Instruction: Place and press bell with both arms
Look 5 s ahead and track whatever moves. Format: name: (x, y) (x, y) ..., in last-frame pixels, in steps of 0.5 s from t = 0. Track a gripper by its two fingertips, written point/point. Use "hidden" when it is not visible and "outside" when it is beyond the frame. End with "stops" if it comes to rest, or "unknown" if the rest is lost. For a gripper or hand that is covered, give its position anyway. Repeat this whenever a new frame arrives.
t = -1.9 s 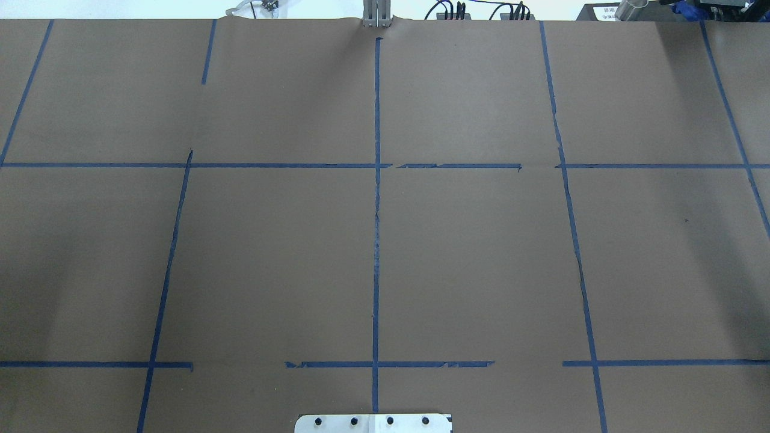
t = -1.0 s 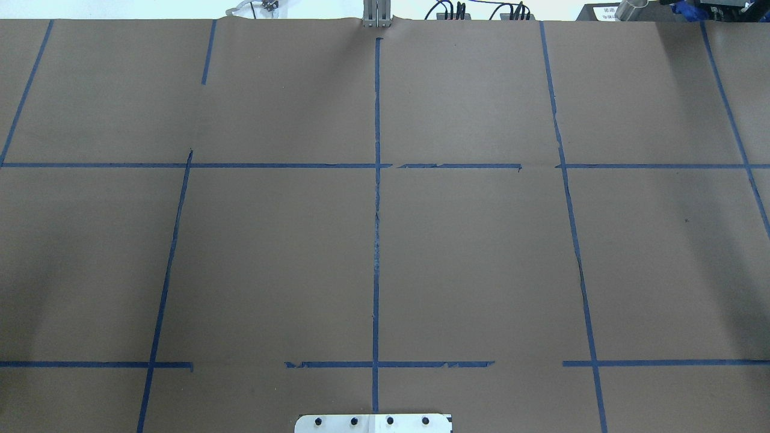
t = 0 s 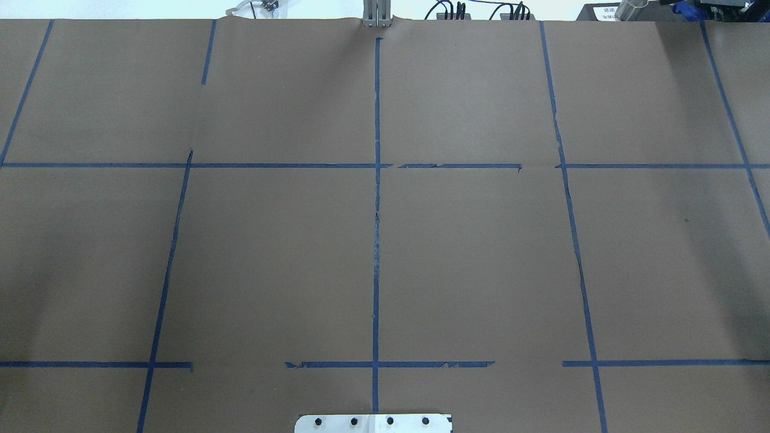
blue bell: hidden hidden (103, 255) (229, 236) (353, 214) (372, 201) (373, 203) (385, 206) stops
robot's left gripper: outside outside (60, 275)/(84, 280) (216, 228)/(247, 227) (341, 214)/(373, 214) (355, 201)/(385, 204) (360, 204)/(390, 207) (359, 210)/(400, 213) (349, 181)/(393, 181) (265, 149)/(313, 146) (184, 137)/(232, 136)
robot's right gripper: outside outside outside outside outside outside outside outside outside (721, 137)/(766, 135) (536, 149)/(586, 151)

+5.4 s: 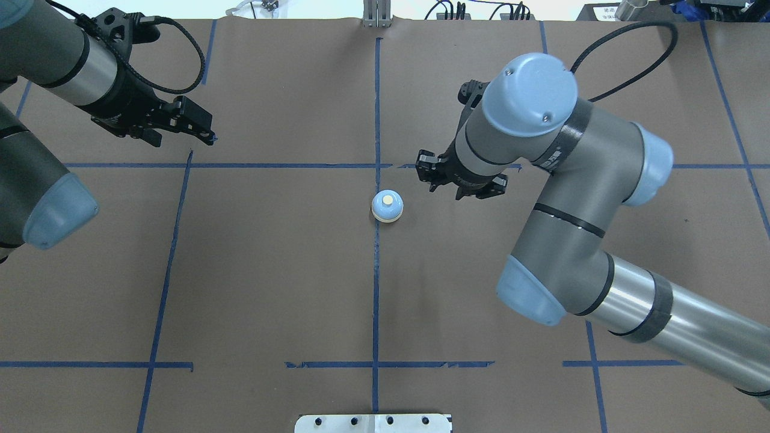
robot's left gripper: (162, 141)/(210, 140) (161, 146)/(209, 144) (161, 146)/(210, 145) (161, 146)/(210, 144) (160, 146)/(208, 144) (158, 147)/(207, 145) (153, 150)/(202, 148) (133, 161)/(181, 164) (59, 161)/(104, 176) outside outside
robot's right gripper: (431, 185)/(461, 194) (399, 189)/(399, 189) (383, 183)/(383, 183) (388, 191)/(388, 191) (387, 199)/(387, 199) (389, 204)/(389, 204) (423, 194)/(423, 194) (554, 140)/(554, 140) (722, 122)/(734, 124) outside outside

